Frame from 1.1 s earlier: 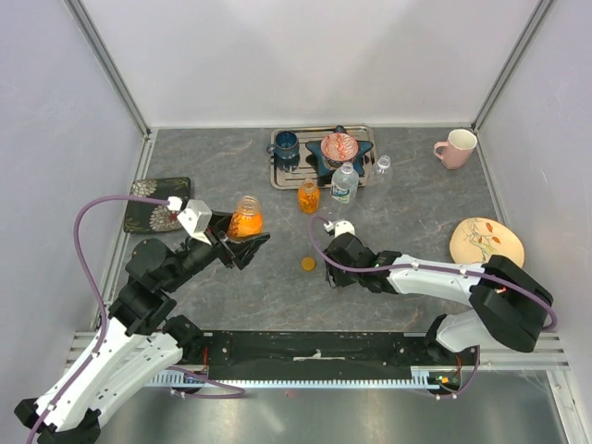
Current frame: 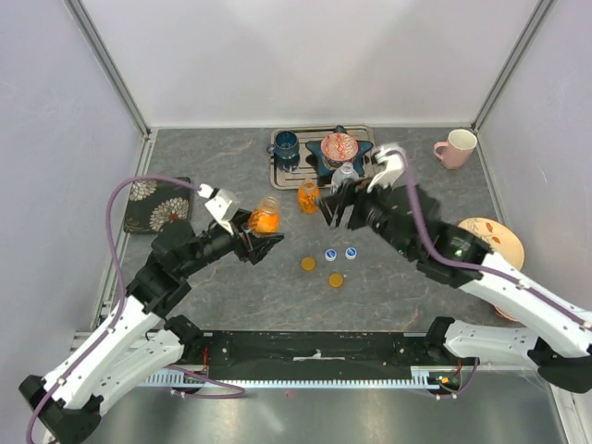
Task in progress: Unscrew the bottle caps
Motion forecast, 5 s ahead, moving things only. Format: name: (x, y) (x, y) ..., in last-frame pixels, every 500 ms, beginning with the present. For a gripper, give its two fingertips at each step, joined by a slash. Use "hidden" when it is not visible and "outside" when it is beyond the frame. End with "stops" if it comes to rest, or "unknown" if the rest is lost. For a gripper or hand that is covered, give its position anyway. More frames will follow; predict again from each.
orange juice bottle: (265, 216) (287, 221) (296, 223) (296, 219) (291, 212) (281, 201) hidden hidden hidden (274, 195) (274, 195)
robot's left gripper: (268, 216)/(283, 233) (307, 227)/(311, 250) (310, 220)/(314, 243) (307, 213)/(313, 236) (298, 206)/(311, 234) (238, 222)/(267, 230) (205, 245)/(235, 244) stops
robot's right gripper: (318, 199)/(343, 193) (288, 201)/(313, 188) (292, 206)/(314, 194) (297, 206)/(311, 198) (298, 204)/(309, 198) (282, 180)/(295, 174) (276, 193)/(287, 189) (264, 188)/(275, 185) (269, 184)/(280, 181) (264, 191)/(288, 185) (283, 139)/(317, 135)

